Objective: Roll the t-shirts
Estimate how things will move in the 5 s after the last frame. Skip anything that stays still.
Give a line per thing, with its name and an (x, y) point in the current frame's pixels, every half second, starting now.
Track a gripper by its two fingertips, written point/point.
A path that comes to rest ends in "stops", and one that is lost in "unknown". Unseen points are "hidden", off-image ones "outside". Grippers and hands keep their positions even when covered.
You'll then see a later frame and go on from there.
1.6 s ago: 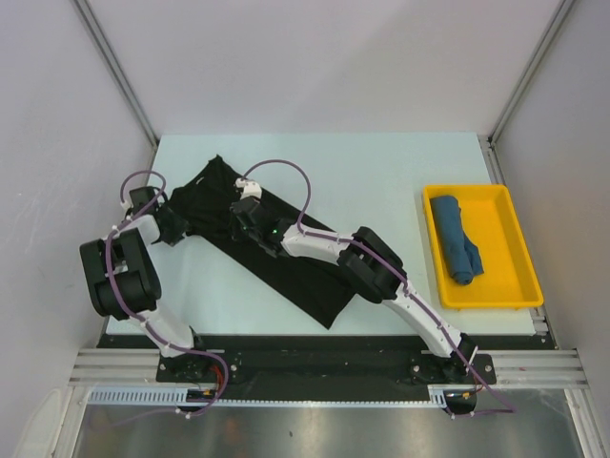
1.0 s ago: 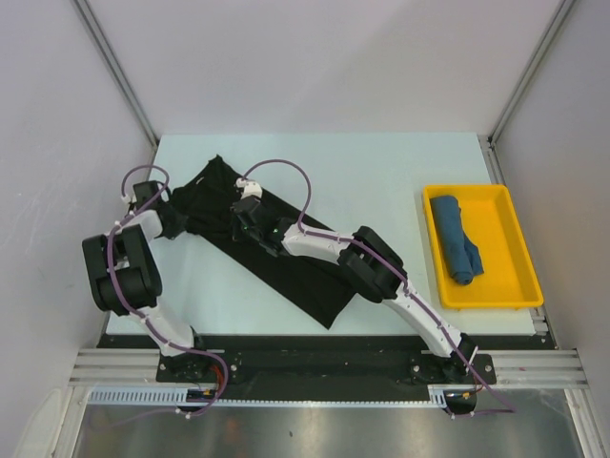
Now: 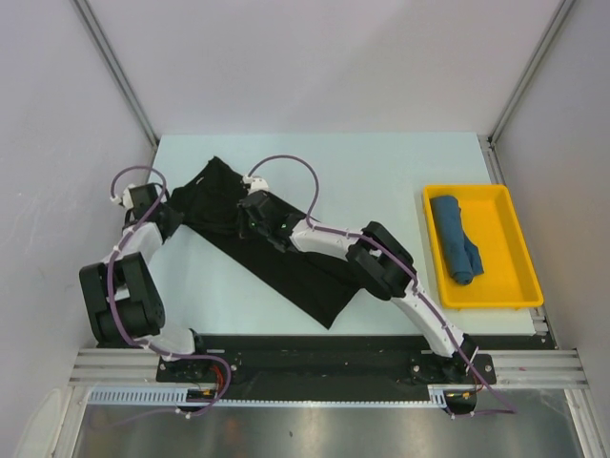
black t-shirt: (274, 239) (274, 239) (274, 239) (274, 239) (274, 239) (274, 239) (274, 239) (273, 239) (270, 237) (264, 232) (260, 229)
robot's left gripper: (178, 223)/(178, 223) (216, 182)/(216, 182) (215, 176)/(228, 166) (287, 254)/(303, 252) (318, 319)/(334, 327) (323, 315)/(341, 326) (325, 320)/(339, 330) (330, 323)/(333, 326) (331, 306)/(331, 306) (301, 297)/(301, 297) (291, 288)/(291, 288)
robot's right gripper: (238, 227)/(238, 227) (256, 217)/(256, 217) (276, 209)/(284, 211) (351, 230)/(359, 232) (380, 264)/(388, 267) (376, 255)/(386, 260) (379, 260)/(380, 261) (378, 259)/(378, 259) (370, 246)/(370, 246) (343, 228)/(343, 228) (328, 218)/(328, 218)

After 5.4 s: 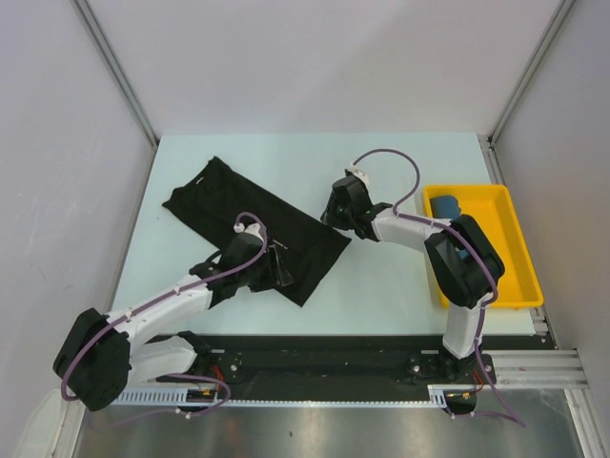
robot's left gripper: (276, 282)/(290, 279) (274, 285)/(287, 284) (282, 282)/(289, 282) (281, 284)/(290, 285) (281, 283)/(281, 283) (273, 275)/(285, 276) (311, 257)/(311, 257) (314, 267)/(314, 267) (304, 270)/(315, 272) (292, 300)/(305, 306) (297, 300)/(308, 305)
robot's right gripper: (324, 218)/(330, 219) (334, 216)/(341, 218) (331, 231)/(335, 232) (330, 233)/(334, 233) (328, 231)/(333, 232) (328, 228)/(336, 229) (343, 244)/(343, 244) (346, 243)/(350, 243) (343, 237)/(352, 240) (342, 237)/(348, 240) (343, 237)/(347, 239)

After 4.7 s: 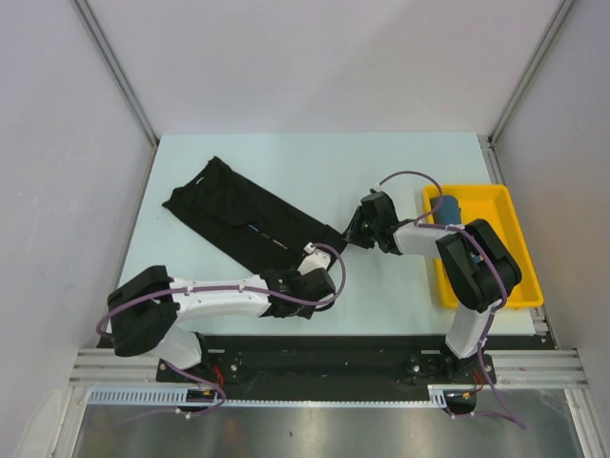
black t-shirt: (259, 229) (264, 236) (269, 244) (273, 249) (270, 247) stops
robot's left gripper: (294, 298)/(307, 305) (297, 299)/(307, 304) (311, 308)/(311, 308) (329, 325)/(329, 325) (323, 318)/(323, 318) (313, 312)/(313, 312) (308, 311)/(308, 311) (307, 311)/(307, 311) (306, 311)/(306, 311) (306, 302)/(309, 302) (304, 291)/(314, 292)
robot's right gripper: (342, 237)/(348, 239) (343, 237)/(346, 239) (351, 239)/(351, 239) (368, 249)/(368, 249) (358, 239)/(358, 239) (346, 236)/(353, 238) (347, 222)/(360, 226) (344, 246)/(346, 247) (334, 247)/(335, 247) stops

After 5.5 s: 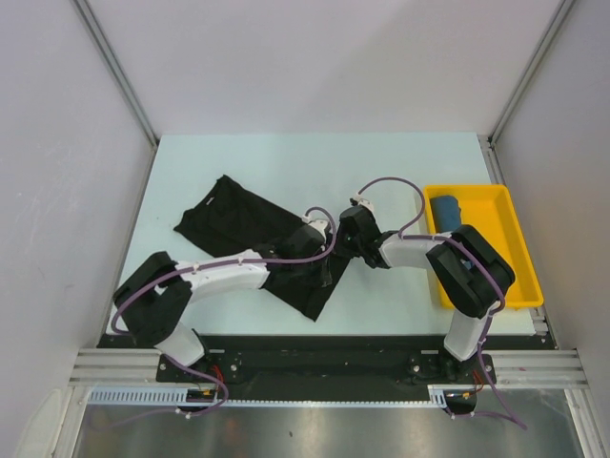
robot's left gripper: (325, 279)/(330, 280) (323, 276)/(325, 277) (323, 278)/(325, 278) (312, 290)/(315, 290) (310, 293)/(314, 293) (309, 292)/(313, 293) (304, 307)/(305, 307) (322, 271)/(336, 275) (326, 278)/(340, 285) (321, 279)/(338, 288) (322, 280)/(325, 282)
robot's right gripper: (331, 247)/(333, 247) (338, 235)/(345, 237) (342, 244)/(348, 245) (342, 243)/(348, 244) stops

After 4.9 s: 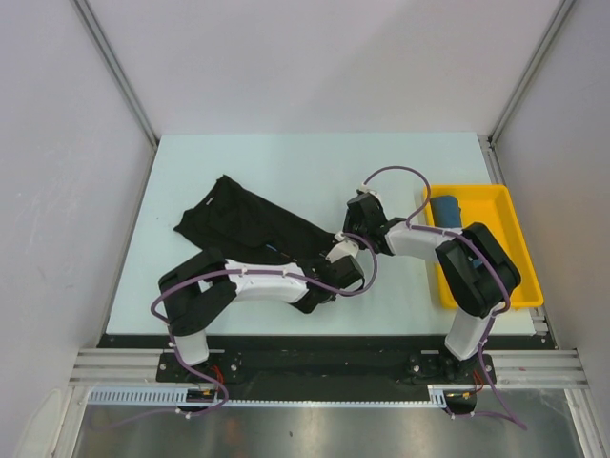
black t-shirt: (267, 244) (273, 249) (289, 262) (288, 262) stops
robot's left gripper: (321, 280)/(329, 285) (330, 292)/(331, 293) (349, 309)/(350, 309) (347, 307)/(349, 308) (342, 305)/(344, 306) (336, 304)/(341, 305) (334, 303)/(338, 304) (330, 301)/(336, 302) (322, 296)/(328, 298) (323, 314)/(324, 314) (319, 298)/(334, 305)
robot's right gripper: (340, 240)/(346, 242) (349, 223)/(372, 230) (373, 264)/(393, 275) (367, 273)/(378, 280) (363, 275)/(366, 277) (362, 277)/(362, 278) (356, 270)/(359, 273) (355, 271)/(356, 272) (350, 272)/(351, 272) stops

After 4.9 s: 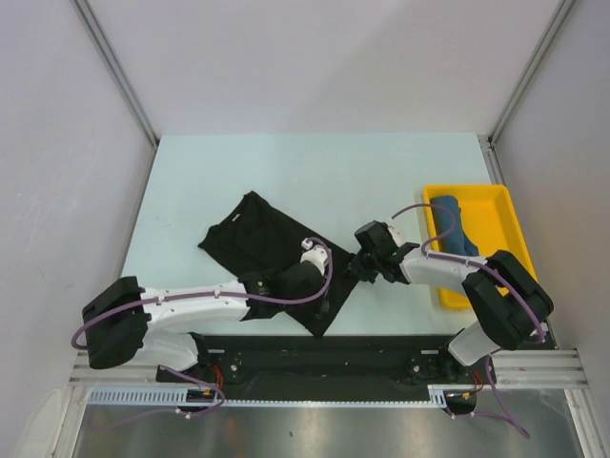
black t-shirt: (283, 260) (283, 260) (283, 260) (285, 262) (290, 268) stops
robot's left gripper: (314, 301)/(327, 307) (325, 295)/(343, 307) (336, 293)/(349, 302) (338, 297)/(340, 298) (353, 310)/(353, 310) (341, 305)/(341, 305) (335, 303)/(335, 303) (329, 302)/(333, 302) (321, 289)/(331, 292) (329, 306)/(341, 313) (327, 308)/(341, 318)
robot's right gripper: (347, 271)/(348, 271) (344, 269)/(346, 271) (343, 269)/(345, 270) (339, 263)/(351, 271) (365, 257)/(386, 269) (369, 280)/(383, 288) (357, 278)/(369, 285) (351, 279)/(368, 287) (346, 274)/(363, 282) stops

